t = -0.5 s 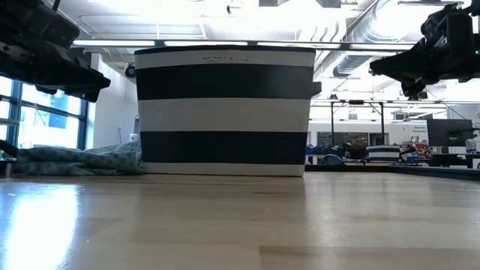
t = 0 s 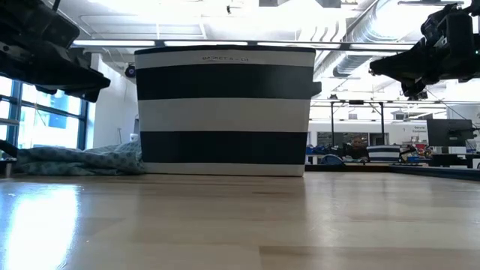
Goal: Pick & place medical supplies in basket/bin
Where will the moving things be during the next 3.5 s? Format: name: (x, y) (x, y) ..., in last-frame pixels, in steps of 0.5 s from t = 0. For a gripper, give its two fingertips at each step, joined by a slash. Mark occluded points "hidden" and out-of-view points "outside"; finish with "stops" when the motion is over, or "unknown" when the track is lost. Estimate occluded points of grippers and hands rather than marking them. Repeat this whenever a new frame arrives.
robot's left gripper: (108, 85)/(100, 81) (108, 56)/(99, 50) stops

